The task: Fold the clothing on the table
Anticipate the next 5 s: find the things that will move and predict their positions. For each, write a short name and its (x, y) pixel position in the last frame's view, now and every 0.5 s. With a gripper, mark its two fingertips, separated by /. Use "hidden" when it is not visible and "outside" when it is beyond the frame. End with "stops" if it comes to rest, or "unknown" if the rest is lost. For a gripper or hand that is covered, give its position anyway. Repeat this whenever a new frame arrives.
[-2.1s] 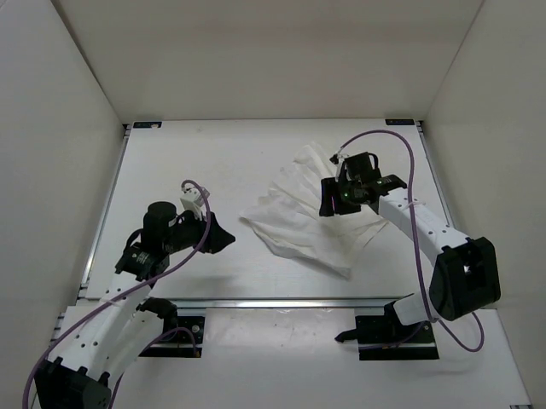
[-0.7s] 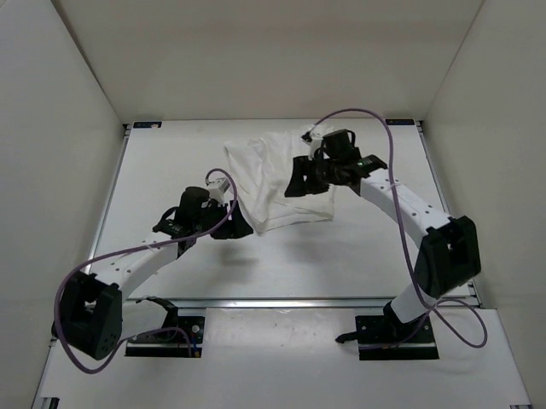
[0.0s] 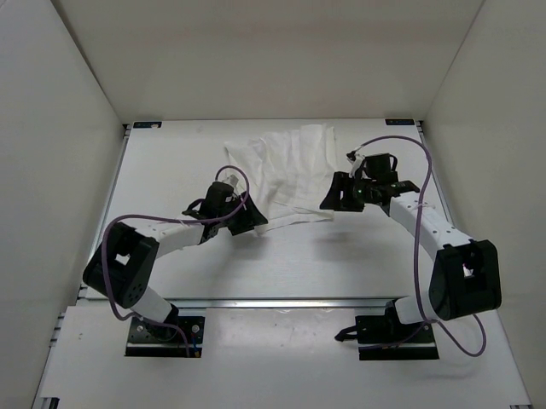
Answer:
white pleated skirt: (283, 176) (283, 176) (283, 176) (281, 176) (283, 178) (291, 183) (294, 188) (295, 192) (287, 192) (278, 193) (279, 198)
robot's left gripper: (254, 227)/(268, 221) (262, 220)/(263, 220) (257, 222)/(258, 221) (258, 223)/(259, 223) (258, 223)/(259, 223) (251, 221)/(252, 220) (249, 229)/(250, 228) (248, 232)/(249, 231) (236, 201)/(237, 201) (217, 158)/(217, 158) (213, 104)/(214, 103)
robot's right gripper: (322, 206)/(332, 207) (327, 214)/(339, 217) (322, 214)/(334, 220) (317, 199)/(329, 201) (325, 210)/(332, 211) (335, 214)/(335, 214) (337, 223)/(344, 225) (333, 239)/(339, 242) (333, 198)/(333, 198) (352, 151)/(352, 151) (332, 105)/(332, 105)

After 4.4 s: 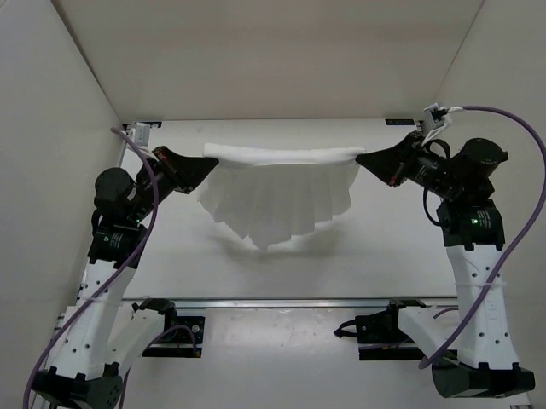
white pleated skirt: (278, 192) (279, 196) (280, 201) (281, 206) (283, 228) (285, 226) (281, 209) (272, 205) stops
robot's left gripper: (215, 159)/(216, 159) (222, 129)/(224, 129) (226, 185)/(227, 185) (232, 247)/(233, 246) (228, 263)/(229, 263) (226, 241)/(227, 240) (236, 179)/(238, 178) (241, 167)/(250, 159) (228, 160)/(239, 152) (228, 147)/(245, 144) (239, 160)/(256, 164)
robot's right gripper: (357, 155)/(357, 155) (327, 122)/(327, 122) (326, 168)/(326, 168) (330, 241)/(330, 241) (337, 270)/(337, 270) (341, 250)/(341, 250) (353, 199)/(353, 199) (313, 203)/(317, 204) (302, 216)/(308, 217) (297, 222)/(299, 223) (296, 222)/(298, 223)

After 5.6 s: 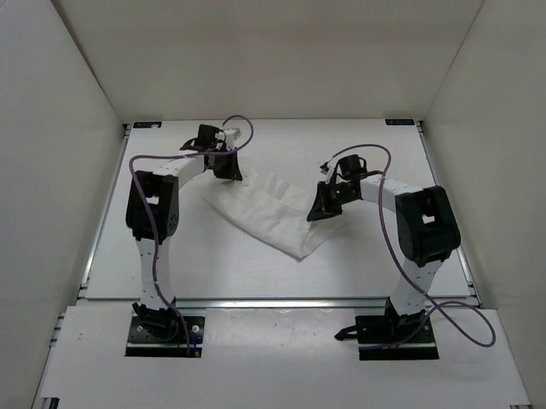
white pleated skirt: (276, 212) (274, 210) (271, 221) (274, 248) (272, 242) (269, 228) (269, 228) (269, 229) (269, 229) (272, 228) (284, 223)
robot's left gripper: (240, 177)/(241, 177) (227, 196)/(228, 196) (215, 207)/(216, 207) (217, 222)/(218, 222) (215, 217)/(216, 217) (205, 204)/(215, 200) (210, 208)/(222, 203) (233, 227)/(241, 224) (230, 241)/(237, 237) (240, 233)/(246, 231) (255, 220)/(261, 218)
robot's right gripper: (308, 219)/(308, 219) (331, 202)/(331, 202) (340, 223)/(340, 223) (337, 231)/(337, 231) (322, 214)/(322, 214) (316, 180)/(322, 181) (342, 206)/(351, 211) (305, 215)/(305, 215) (275, 224)/(275, 224) (289, 223)/(289, 223) (303, 234)/(303, 234)

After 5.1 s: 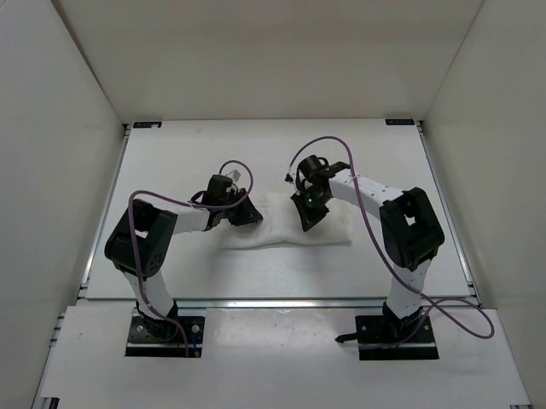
white pleated skirt: (287, 222) (288, 222) (289, 223) (289, 223) (290, 223) (291, 223) (297, 216) (309, 203) (306, 198) (296, 197) (294, 195)
robot's left gripper: (257, 220)/(263, 217) (258, 221)/(264, 218) (255, 219)/(261, 217) (231, 228)/(243, 223) (222, 251)/(235, 245) (217, 254)/(232, 247) (216, 250)/(228, 244) (266, 219)/(266, 219) (265, 214)/(265, 214) stops
robot's right gripper: (303, 230)/(303, 230) (284, 234)/(284, 234) (289, 218)/(289, 218) (346, 233)/(354, 238) (344, 238)/(356, 249) (345, 241)/(345, 241) (348, 237)/(348, 237) (363, 211)/(363, 211) (295, 182)/(295, 182) (269, 204)/(269, 204) (253, 208)/(259, 208)

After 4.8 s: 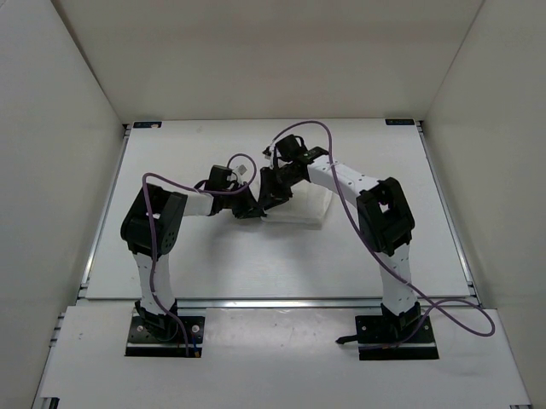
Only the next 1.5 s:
robot's left gripper: (265, 214)/(266, 214) (264, 215)/(266, 214) (264, 218)/(273, 213) (235, 226)/(251, 217)
robot's right gripper: (257, 209)/(262, 209) (299, 191)/(299, 191) (285, 206)/(285, 206) (300, 187)/(300, 187)

